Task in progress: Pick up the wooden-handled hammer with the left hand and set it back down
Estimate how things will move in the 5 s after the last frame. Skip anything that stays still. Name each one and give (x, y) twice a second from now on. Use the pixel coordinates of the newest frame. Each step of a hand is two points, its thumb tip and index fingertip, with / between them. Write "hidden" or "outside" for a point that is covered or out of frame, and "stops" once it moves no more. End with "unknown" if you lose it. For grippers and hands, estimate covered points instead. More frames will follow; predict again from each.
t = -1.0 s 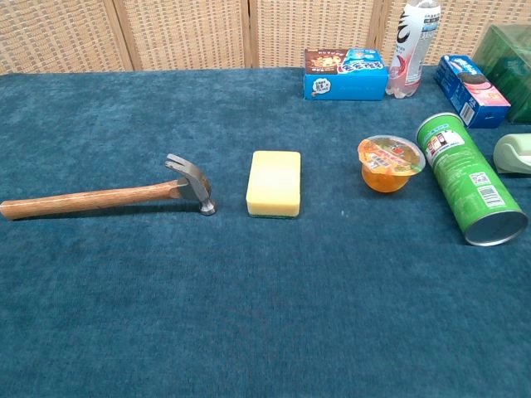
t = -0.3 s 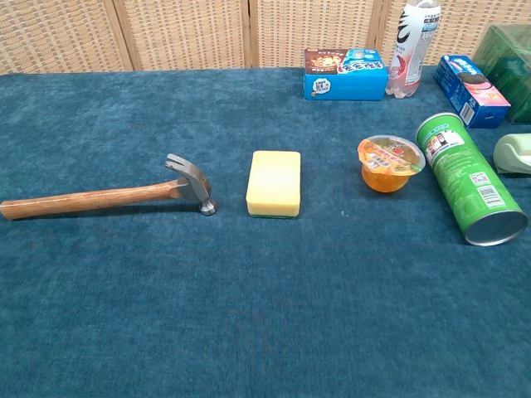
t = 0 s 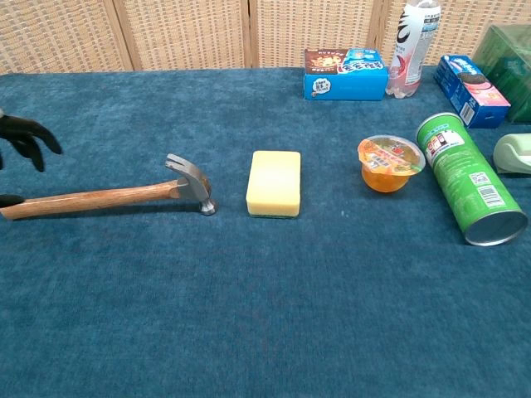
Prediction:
wooden-handled claw hammer: (114, 194) (114, 194) (114, 194) (114, 194) (117, 179) (111, 154) (99, 133) (111, 131) (133, 137) (142, 134) (147, 146)
left five-fingered robot hand: (23, 200)/(61, 153) (86, 211)/(119, 172) (96, 211)/(130, 174) (108, 213)/(135, 185) (124, 191)/(143, 170) (118, 165)/(134, 144) (103, 144)/(118, 123) (118, 141)/(135, 122) (148, 145)/(166, 130) (163, 139)/(181, 137) (177, 152)/(191, 155)

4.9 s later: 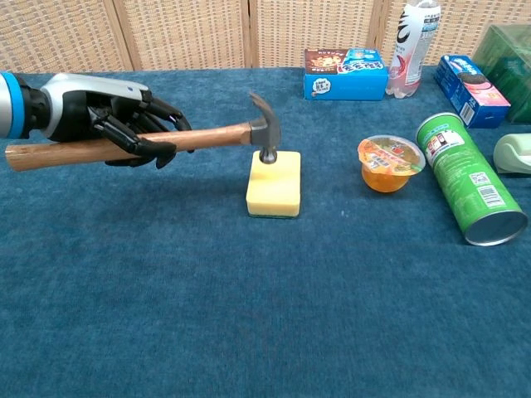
wooden-handled claw hammer: (149, 143) (143, 157) (139, 116) (141, 152) (148, 151) (119, 120) (75, 127) (71, 148) (90, 193) stops
left five-fingered robot hand: (175, 148)/(192, 150) (186, 167)/(190, 172) (183, 130)/(185, 138) (186, 165)/(190, 172) (202, 162)/(206, 170) (167, 135)/(171, 143) (107, 141)/(112, 147) (92, 161)/(97, 169) (84, 181)/(104, 99) (7, 188)/(28, 109) outside

